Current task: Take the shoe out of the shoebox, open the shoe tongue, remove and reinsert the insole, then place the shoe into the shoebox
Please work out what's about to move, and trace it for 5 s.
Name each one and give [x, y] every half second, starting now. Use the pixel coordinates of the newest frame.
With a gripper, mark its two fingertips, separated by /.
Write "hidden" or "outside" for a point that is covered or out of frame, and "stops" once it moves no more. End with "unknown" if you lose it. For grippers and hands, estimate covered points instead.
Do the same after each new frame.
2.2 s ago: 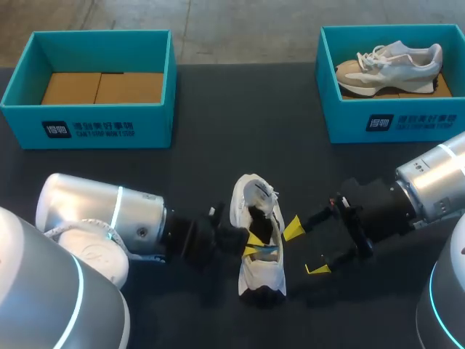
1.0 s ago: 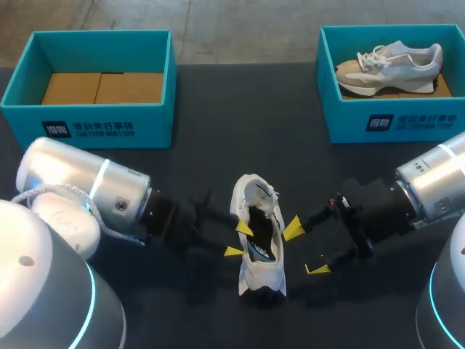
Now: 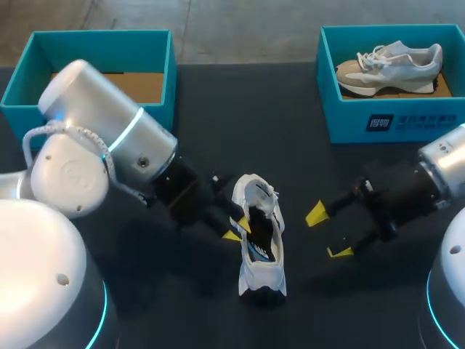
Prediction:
robot's left gripper: [249, 231]/[242, 237] [242, 239]/[242, 239] [241, 239]/[240, 239] [240, 239]/[239, 239] [250, 247]/[249, 247] [253, 247]/[252, 247] [252, 251]/[251, 251] [250, 258]/[250, 258] [251, 265]/[251, 265] [258, 270]/[257, 270] [256, 262]/[255, 262]
robot's right gripper: [309, 226]/[328, 252] [338, 217]/[359, 242] [346, 211]/[368, 235] [349, 212]/[372, 235] [359, 217]/[386, 238] [357, 214]/[384, 235] stops

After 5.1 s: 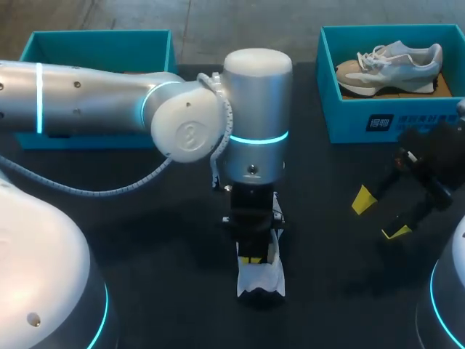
robot's left gripper: [251, 266]/[250, 266] [260, 278]/[259, 278] [265, 268]/[265, 268] [260, 267]/[259, 267] [266, 265]/[266, 265] [263, 271]/[262, 271] [266, 261]/[265, 261] [261, 252]/[261, 252] [267, 242]/[258, 242] [274, 238]/[256, 238] [280, 232]/[246, 232]

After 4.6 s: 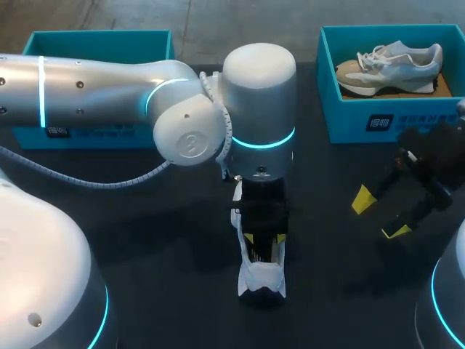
robot's left gripper: [275, 239]/[255, 239] [280, 229]/[246, 230] [277, 217]/[243, 220] [272, 202]/[241, 205] [265, 182]/[243, 185] [265, 176]/[250, 179] [262, 162]/[249, 165] [263, 176]/[253, 177] [258, 196]/[249, 197] [257, 214]/[251, 215] [263, 213]/[257, 213]

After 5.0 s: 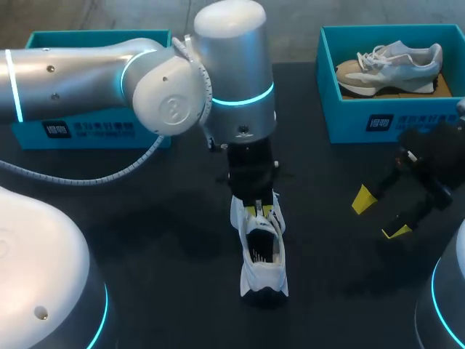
robot's left gripper: [263, 213]/[257, 213] [261, 233]/[255, 233] [263, 218]/[252, 220] [264, 215]/[223, 231] [269, 222]/[228, 242] [272, 229]/[246, 262] [259, 226]/[255, 265] [261, 238]/[268, 278] [261, 249]/[268, 287] [263, 261]/[270, 299] [264, 272]/[269, 304]

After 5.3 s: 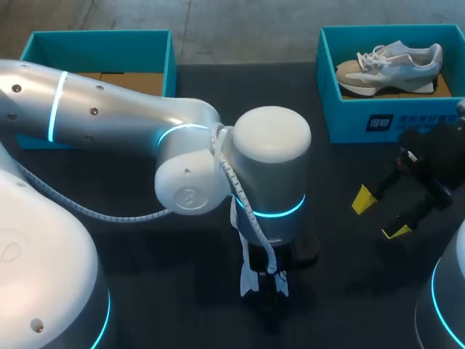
white sneaker with black logo: [260, 238] [259, 235] [253, 221] [246, 198] [224, 148] [199, 103] [184, 81] [169, 65] [135, 46] [94, 27] [70, 17]
robot's left gripper: [264, 278]/[267, 303] [267, 289]/[269, 298] [268, 285]/[270, 292] [254, 255]/[254, 262] [224, 200]/[224, 206] [188, 139]/[187, 144] [176, 126]/[175, 131] [172, 115]/[171, 121] [126, 83]/[125, 89] [83, 63]/[82, 68] [49, 39]/[47, 43]

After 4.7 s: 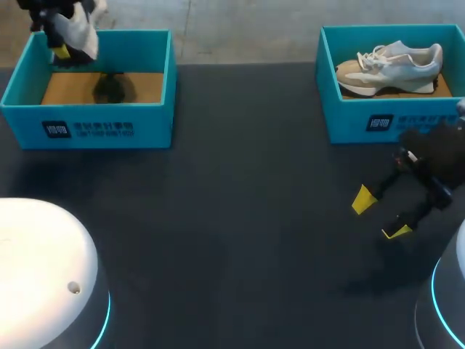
white sneaker with black logo: [78, 20] [65, 15] [60, 13] [54, 11] [55, 11] [59, 15] [62, 18] [69, 32] [76, 53] [81, 68] [85, 73]
robot's left gripper: [67, 51]/[65, 56] [49, 38]/[48, 42] [50, 37]/[48, 41] [35, 32]/[31, 36] [17, 29]/[10, 32] [7, 28]/outside [3, 32]/outside [1, 32]/outside [16, 54]/[8, 53] [21, 66]/[14, 65] [27, 74]/[20, 73]

